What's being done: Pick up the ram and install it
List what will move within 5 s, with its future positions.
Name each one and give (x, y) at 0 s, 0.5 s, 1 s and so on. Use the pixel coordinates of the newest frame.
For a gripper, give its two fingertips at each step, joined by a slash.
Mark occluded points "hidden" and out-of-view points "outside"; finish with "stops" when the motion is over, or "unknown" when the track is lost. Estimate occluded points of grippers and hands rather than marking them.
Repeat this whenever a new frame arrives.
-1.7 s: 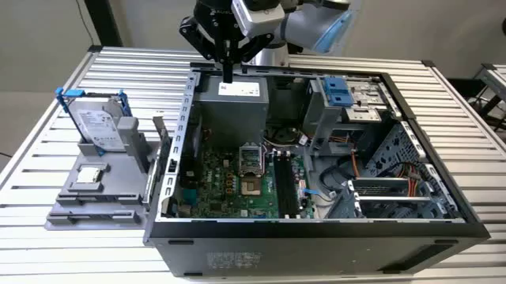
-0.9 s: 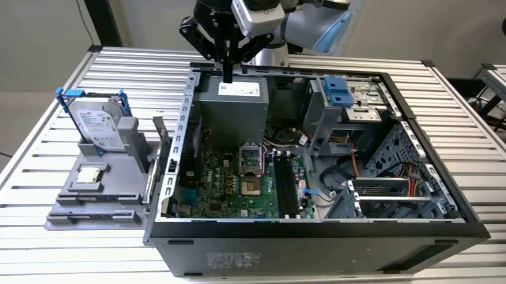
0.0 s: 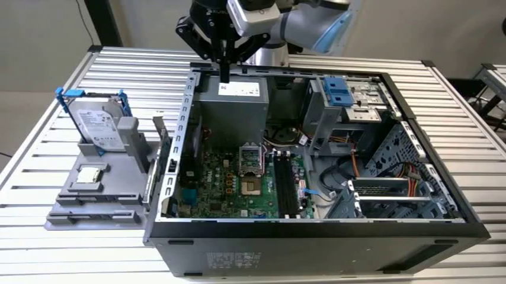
gripper: (226, 80)/(226, 80) (219, 80)/(219, 80) (213, 80)/(213, 80) (209, 80)/(209, 80) (205, 80)/(205, 80) (201, 79)/(201, 79) (198, 79)/(198, 79) (193, 79)/(193, 79) (189, 79)/(189, 79) (185, 79)/(185, 79) (180, 79)/(180, 79)

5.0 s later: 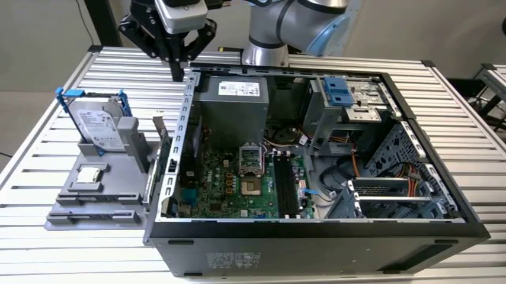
gripper: (180, 79)/(180, 79) (172, 79)/(172, 79) (163, 79)/(163, 79) (155, 78)/(155, 78) (146, 78)/(146, 78) (136, 78)/(136, 78) (124, 78)/(124, 78) (113, 78)/(113, 78) (104, 78)/(104, 78) (94, 77)/(94, 77) (84, 77)/(84, 77)

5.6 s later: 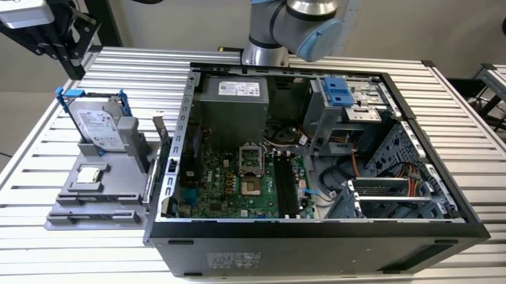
gripper: (78, 77)/(78, 77) (77, 79)/(77, 79) (73, 86)/(73, 86) (69, 94)/(69, 94) (65, 101)/(65, 101) (59, 111)/(59, 111) (53, 120)/(53, 120) (49, 130)/(49, 130) (44, 136)/(44, 136) stops

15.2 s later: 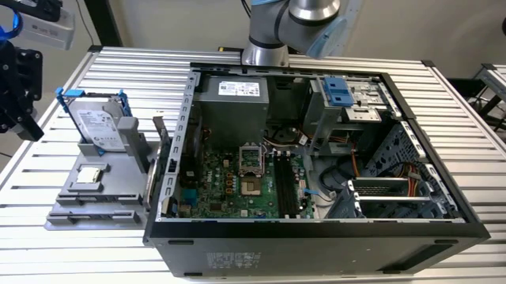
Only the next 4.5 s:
gripper: (32, 138)/(32, 138) (32, 138)/(32, 138) (32, 139)/(32, 139) (32, 139)/(32, 139) (32, 139)/(32, 139) (33, 140)/(33, 140) (33, 140)/(33, 140) (40, 109)/(12, 162) stops

